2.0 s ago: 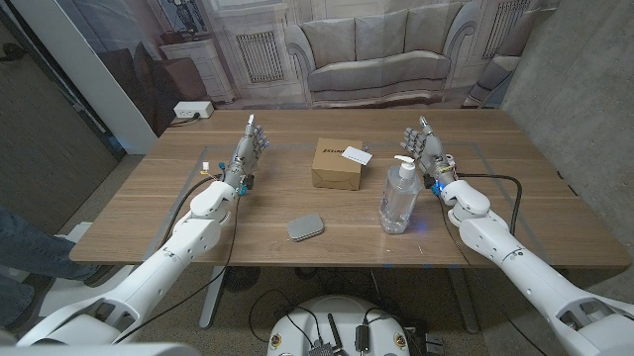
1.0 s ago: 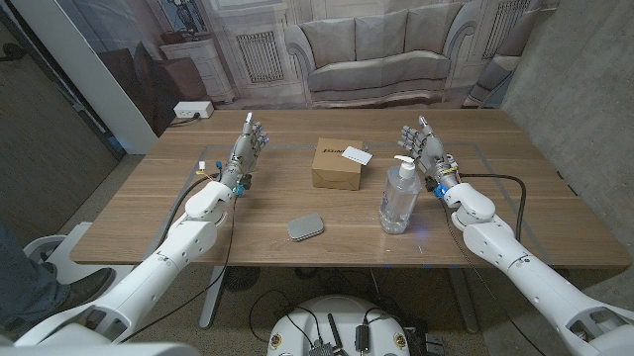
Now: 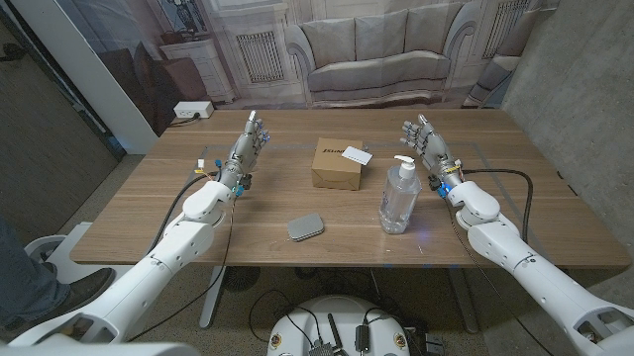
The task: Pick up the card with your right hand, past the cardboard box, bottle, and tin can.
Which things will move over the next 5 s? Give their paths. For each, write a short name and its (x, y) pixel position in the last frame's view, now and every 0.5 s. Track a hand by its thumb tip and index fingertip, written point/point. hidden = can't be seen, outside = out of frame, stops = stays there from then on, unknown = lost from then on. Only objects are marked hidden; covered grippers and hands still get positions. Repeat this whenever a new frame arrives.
right hand: (420, 115)/(405, 123) (419, 116)/(406, 123) (418, 117)/(406, 123) (416, 118)/(404, 122) (411, 119)/(403, 120) (408, 120)/(403, 118) (405, 121)/(403, 116) (400, 125)/(402, 114) (395, 130)/(399, 114) (389, 134)/(394, 116) (386, 138)/(390, 118)

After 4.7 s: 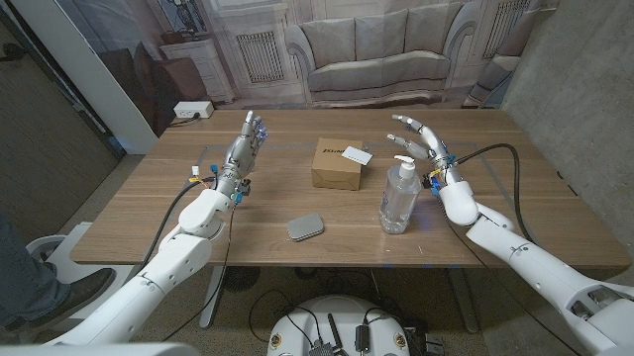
right hand: (387, 135)/(392, 117) (385, 140)/(389, 120) (383, 145)/(385, 123) (382, 149)/(382, 127) (379, 154)/(378, 132) (376, 159)/(373, 137) (373, 162)/(368, 142) (371, 166)/(365, 145) stops

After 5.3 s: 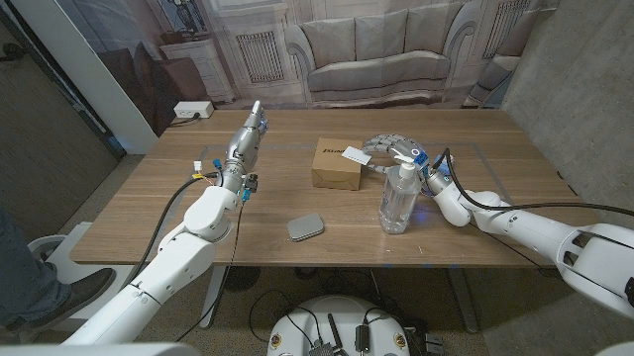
white card: (357, 155) (357, 155) (358, 155) (358, 155) (358, 155) (357, 154) (358, 153) (362, 151) (365, 150) (366, 148) (369, 143)
right hand: (366, 164)/(362, 149) (367, 163)/(364, 152) (369, 161)/(365, 153) (369, 159)/(365, 153) (369, 157)/(366, 152) (369, 155)/(365, 150) (371, 151)/(367, 148) (374, 149)/(370, 145) (377, 146)/(373, 143) (379, 143)/(376, 139) (381, 137)/(379, 133)

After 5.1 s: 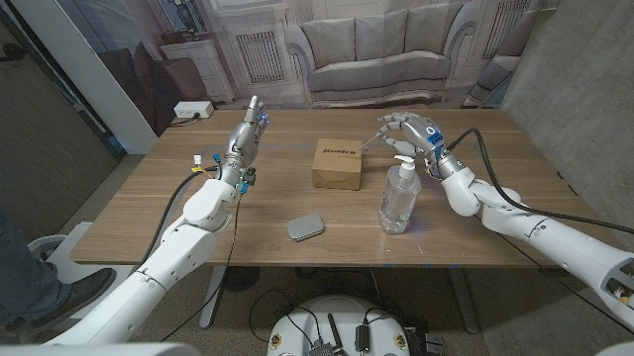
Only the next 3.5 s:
white card: (369, 141) (372, 133) (377, 123) (381, 114) (385, 105) (388, 96) (391, 87) (392, 79)
right hand: (381, 135)/(379, 132) (384, 128)/(383, 124) (390, 118)/(389, 113) (394, 109)/(393, 104) (398, 101)/(397, 95) (402, 93)/(401, 86) (404, 84)/(404, 76) (405, 76)/(406, 67)

